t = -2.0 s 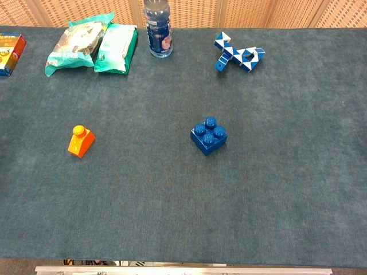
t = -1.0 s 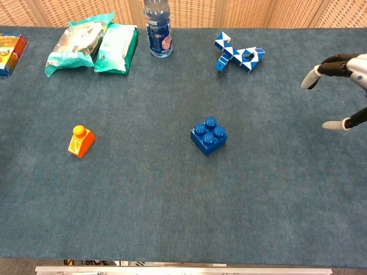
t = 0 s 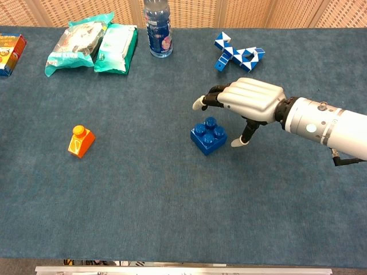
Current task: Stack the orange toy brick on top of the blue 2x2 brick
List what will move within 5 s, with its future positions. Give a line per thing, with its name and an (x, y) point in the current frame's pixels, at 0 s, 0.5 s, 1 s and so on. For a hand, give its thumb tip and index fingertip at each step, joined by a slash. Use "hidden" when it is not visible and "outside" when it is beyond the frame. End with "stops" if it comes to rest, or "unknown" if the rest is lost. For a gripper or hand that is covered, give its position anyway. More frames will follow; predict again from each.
blue 2x2 toy brick: (209, 136) (209, 136) (202, 132) (180, 122) (157, 119) (146, 120) (138, 125) stops
left robot hand: outside outside outside outside outside outside outside outside outside (23, 101)/(53, 101) (55, 103)/(77, 110)
right robot hand: (232, 144)/(194, 108) (224, 148)/(186, 116) (211, 144)/(184, 120) (188, 135)/(166, 112) (165, 131)/(143, 109) (154, 132)/(133, 110) (146, 137)/(124, 115) (146, 128)/(109, 95) (196, 80)/(159, 34) (254, 61)/(222, 7) (285, 55)/(256, 0)

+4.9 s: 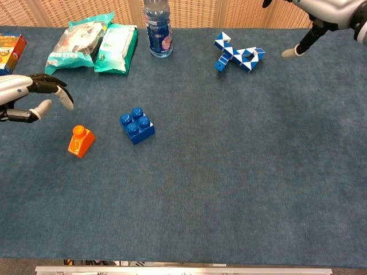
orange toy brick: (81, 142) (81, 142) (81, 142) (81, 142) (81, 142) (76, 139) (70, 137) (69, 137) (69, 137) (68, 137) (68, 134)
left robot hand: (50, 101)/(72, 108) (78, 109)/(95, 116) (83, 124)/(98, 106) (89, 135)/(105, 97) (93, 140)/(108, 100) (82, 142)/(100, 102) (72, 142)/(90, 104) (74, 138)/(80, 116) (70, 139)/(72, 121) (66, 143)/(73, 121) (62, 140)/(71, 121)
right robot hand: (282, 55)/(252, 0) (298, 54)/(270, 0) (303, 56)/(275, 0) (309, 56)/(281, 0) (313, 55)/(285, 0) (314, 55)/(287, 0) (313, 55)/(286, 0) (316, 55)/(289, 0) (318, 57)/(290, 0) (321, 56)/(293, 0) (323, 55)/(297, 0)

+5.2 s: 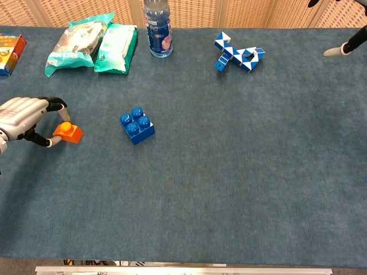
orange toy brick: (68, 132) (69, 133) (73, 134) (68, 122) (69, 110) (84, 106) (103, 106) (121, 109) (131, 114) (128, 120) (128, 121)
left robot hand: (61, 138)/(69, 121) (63, 139)/(69, 124) (68, 140)/(72, 125) (63, 129)/(65, 112) (64, 117)/(64, 99) (79, 113)/(80, 95) (96, 113)/(100, 95) (112, 114)/(120, 99) (122, 117)/(133, 105) (119, 122)/(130, 111) (121, 122)/(131, 112)
right robot hand: (324, 54)/(298, 0) (327, 53)/(300, 0) (328, 52)/(303, 0) (325, 52)/(299, 0) (323, 53)/(297, 0) (328, 52)/(302, 0) (333, 51)/(308, 0) (338, 51)/(313, 0) (341, 51)/(317, 0) stops

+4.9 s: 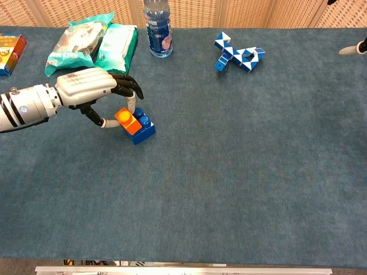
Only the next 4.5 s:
left robot hand: (120, 123)/(131, 112) (121, 121)/(132, 111) (122, 120)/(133, 109) (122, 120)/(131, 109) (121, 119)/(133, 108) (122, 121)/(137, 109) (123, 123)/(133, 112) (125, 123)/(134, 112) (124, 120)/(138, 106) (112, 104)/(134, 68)
right robot hand: (339, 53)/(317, 0) (341, 53)/(319, 0) (344, 52)/(322, 0) (345, 52)/(323, 0) (346, 52)/(324, 0) (348, 51)/(327, 0) (349, 50)/(328, 0) (351, 50)/(330, 0) (351, 50)/(331, 0) (357, 50)/(338, 0)

